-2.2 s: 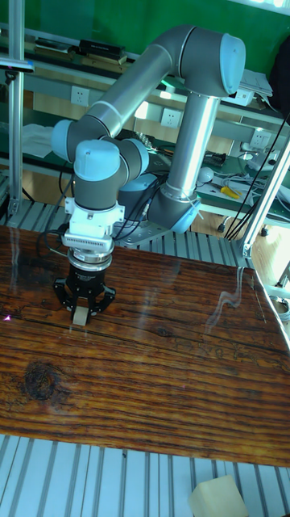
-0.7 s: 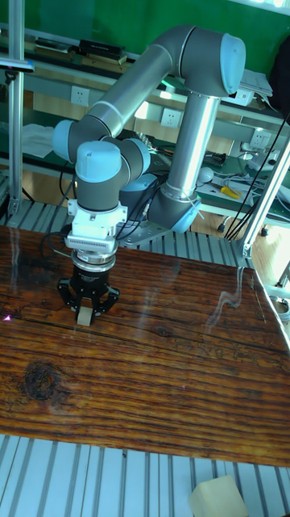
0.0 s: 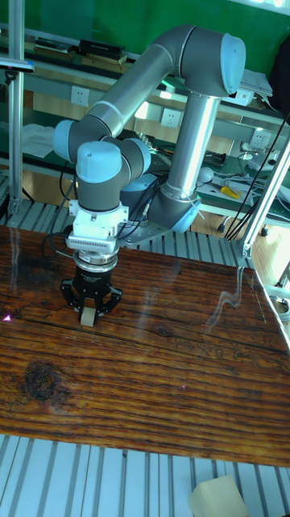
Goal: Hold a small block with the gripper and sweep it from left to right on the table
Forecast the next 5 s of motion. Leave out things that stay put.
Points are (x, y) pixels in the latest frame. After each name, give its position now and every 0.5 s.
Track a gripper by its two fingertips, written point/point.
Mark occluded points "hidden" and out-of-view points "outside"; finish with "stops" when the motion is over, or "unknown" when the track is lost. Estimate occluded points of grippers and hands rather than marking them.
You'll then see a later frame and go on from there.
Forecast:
small wooden block: (88, 317) (89, 317) (91, 317) (93, 317) (95, 317) (96, 317) (97, 317) (98, 317) (99, 318) (100, 318) (102, 318)
black two-finger gripper: (80, 321)/(95, 323) (81, 321)/(96, 323) (83, 321)/(98, 323) (85, 321)/(100, 323) (87, 321)/(102, 323) (88, 321)/(103, 324) (89, 322)/(104, 324) (90, 322)/(105, 324) (91, 322)/(106, 324) (92, 322)/(107, 324) (94, 322)/(109, 325)

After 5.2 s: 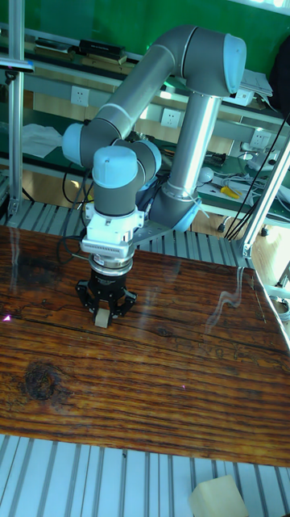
small wooden block: (102, 318) (107, 319) (113, 320) (120, 322) (129, 321) (138, 317) (136, 318) (131, 321) (127, 322) (124, 319) (120, 316)
black two-finger gripper: (94, 323)/(109, 325) (100, 324)/(114, 326) (105, 324)/(119, 327) (112, 326)/(127, 328) (121, 325)/(135, 327) (130, 321)/(145, 324) (127, 322)/(142, 325) (122, 325)/(137, 328) (118, 326)/(134, 329) (116, 324)/(131, 326) (111, 321)/(127, 323)

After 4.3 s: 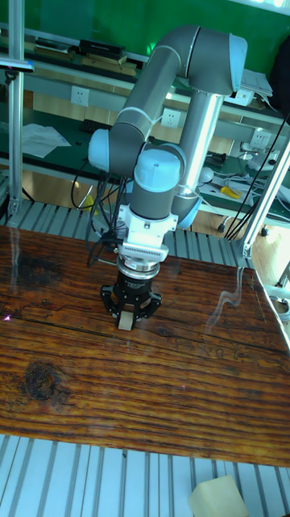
small wooden block: (126, 321) (121, 318) (118, 314) (117, 312) (117, 313) (118, 315) (117, 315) (116, 316) (115, 316) (117, 316) (118, 316)
black two-finger gripper: (117, 325)/(133, 328) (113, 322)/(129, 324) (110, 319)/(125, 321) (108, 316)/(123, 319) (109, 318)/(124, 320) (110, 319)/(125, 321) (109, 320)/(124, 322) (108, 320)/(123, 322) (107, 320)/(122, 323) (109, 320)/(124, 322) (110, 320)/(125, 322)

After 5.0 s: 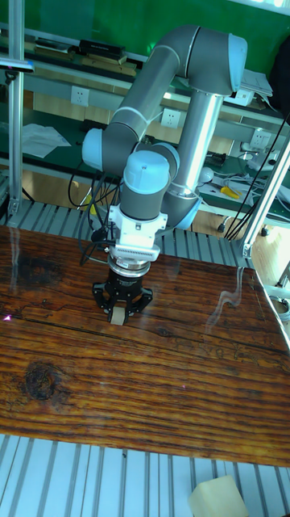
small wooden block: (118, 316) (118, 316) (118, 316) (118, 315) (117, 315) (118, 315) (119, 316) (121, 317) (122, 317) (124, 318) (125, 318)
black two-finger gripper: (110, 320)/(125, 322) (110, 318)/(126, 321) (110, 317)/(126, 320) (110, 317)/(125, 319) (110, 316)/(125, 319) (111, 317)/(126, 319) (112, 317)/(127, 320) (113, 318)/(128, 320) (115, 319)/(130, 321) (116, 319)/(131, 322) (117, 320)/(133, 322)

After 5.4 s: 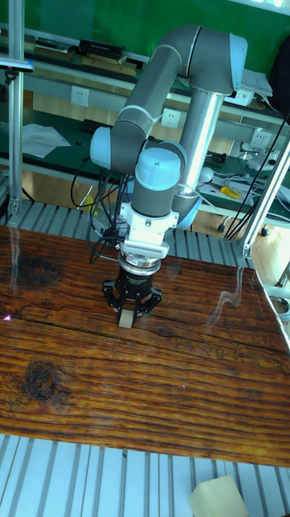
small wooden block: (126, 319) (126, 319) (127, 319) (129, 319) (132, 320) (136, 321) (140, 322) (145, 323) (143, 322) stops
black two-finger gripper: (118, 320)/(134, 323) (119, 320)/(134, 323) (120, 320)/(135, 323) (121, 321)/(136, 323) (124, 321)/(139, 324) (128, 323)/(143, 325) (133, 324)/(148, 327) (137, 325)/(152, 328) (135, 323)/(150, 326) stops

